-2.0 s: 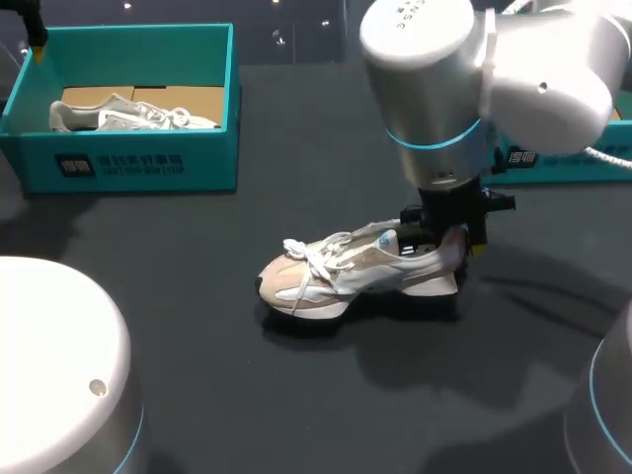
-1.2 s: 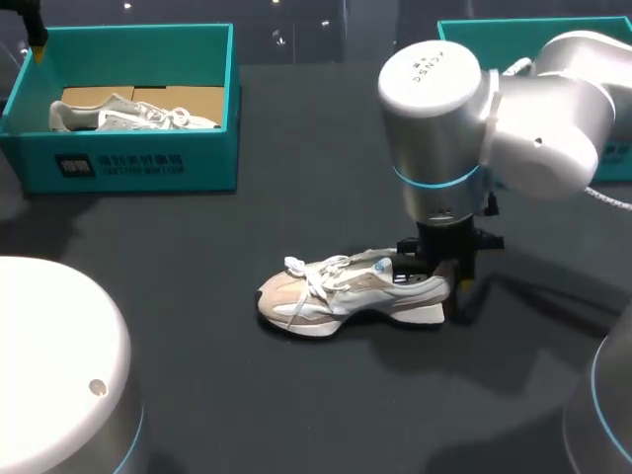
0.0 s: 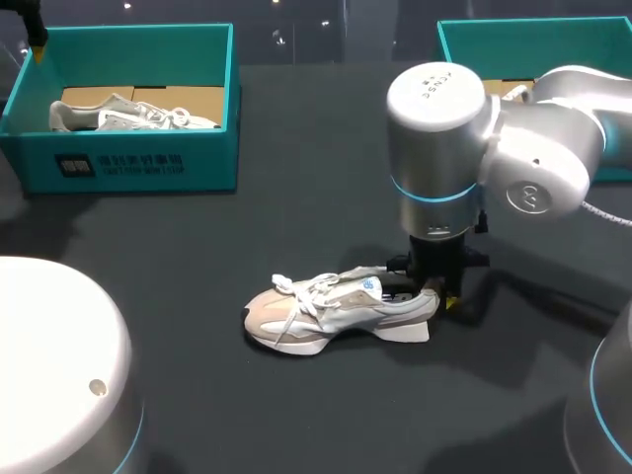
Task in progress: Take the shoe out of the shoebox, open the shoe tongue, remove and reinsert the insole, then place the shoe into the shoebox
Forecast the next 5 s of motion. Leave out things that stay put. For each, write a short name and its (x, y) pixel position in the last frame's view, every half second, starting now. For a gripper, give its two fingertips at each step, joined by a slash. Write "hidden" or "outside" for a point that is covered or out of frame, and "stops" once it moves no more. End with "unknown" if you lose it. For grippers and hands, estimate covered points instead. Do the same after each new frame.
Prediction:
robot's right gripper: (431, 306)/(441, 306) (406, 290)/(454, 285) (413, 267)/(463, 247) (450, 282)/(483, 251) (476, 290)/(485, 253) (494, 309)/(493, 268) (496, 313)/(492, 270) (503, 325)/(501, 281) (496, 324)/(494, 280) (478, 325)/(476, 281) (468, 327)/(468, 282)

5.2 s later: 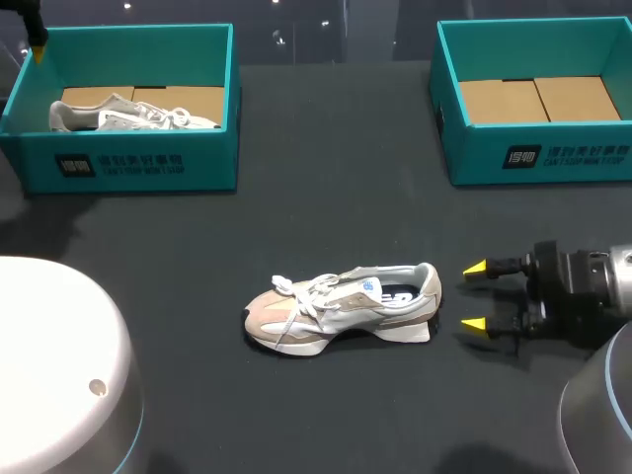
robot's left gripper: (34, 59)/outside (34, 59)/outside (34, 59)/outside (33, 59)/outside (34, 59)/outside (33, 59)/outside (33, 59)/outside (33, 59)/outside (33, 59)/outside (48, 70)/outside (101, 103)/(46, 122)
robot's right gripper: (463, 326)/(465, 283) (445, 329)/(448, 286) (432, 332)/(434, 287) (422, 331)/(422, 287) (413, 333)/(411, 288) (405, 333)/(401, 289) (400, 334)/(397, 289) stops

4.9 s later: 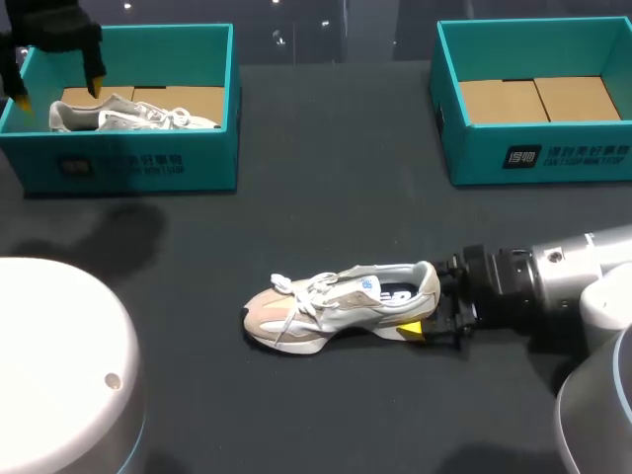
robot's left gripper: (90, 98)/(33, 115) (121, 104)/(82, 129) (119, 100)/(84, 125) (140, 140)/(118, 171) (192, 188)/(192, 229) (197, 192)/(201, 236) (222, 229)/(256, 267) (225, 234)/(279, 263) (250, 266)/(313, 277) (271, 261)/(331, 277) (315, 270)/(373, 280)

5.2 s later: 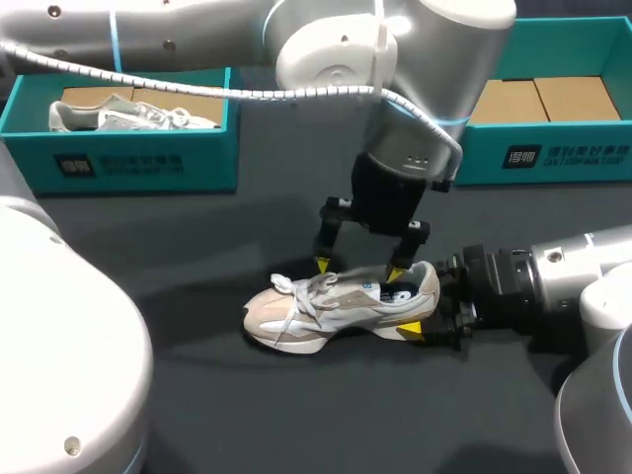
robot's left gripper: (327, 270)/(384, 277) (334, 272)/(389, 279) (330, 281)/(382, 288) (326, 285)/(367, 297) (335, 283)/(357, 289) (328, 277)/(330, 278) (280, 281)/(282, 282) (254, 303)/(268, 306) (241, 290)/(281, 299) (277, 254)/(312, 267) (313, 249)/(314, 249)

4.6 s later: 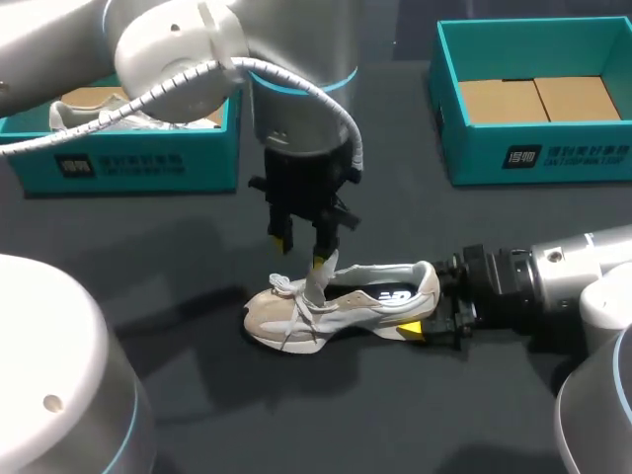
robot's left gripper: (288, 253)/(317, 265) (314, 250)/(314, 250) (333, 255)/(333, 255) (346, 261)/(346, 261) (377, 271)/(377, 271) (389, 276)/(389, 276) (388, 286)/(388, 286) (372, 299)/(372, 299) (359, 310)/(359, 310) (363, 309)/(361, 321) (364, 310)/(363, 318)

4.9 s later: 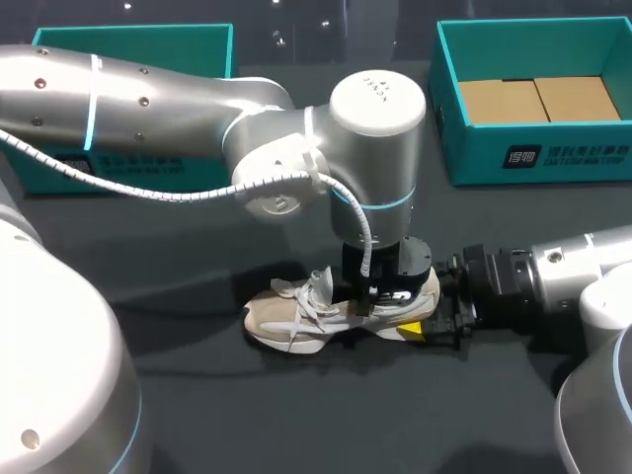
black and blue insole: (342, 307) (342, 304) (342, 299) (344, 292) (357, 285) (361, 285) (362, 284) (362, 284) (362, 284) (362, 284) (369, 275)
robot's left gripper: (364, 311)/(363, 320) (363, 307)/(363, 309) (353, 296)/(353, 297) (351, 283)/(351, 285) (379, 274)/(379, 275) (391, 267)/(392, 280) (395, 267)/(399, 292) (397, 263)/(404, 291) (398, 267)/(405, 293) (401, 266)/(408, 288) (407, 275)/(408, 278)

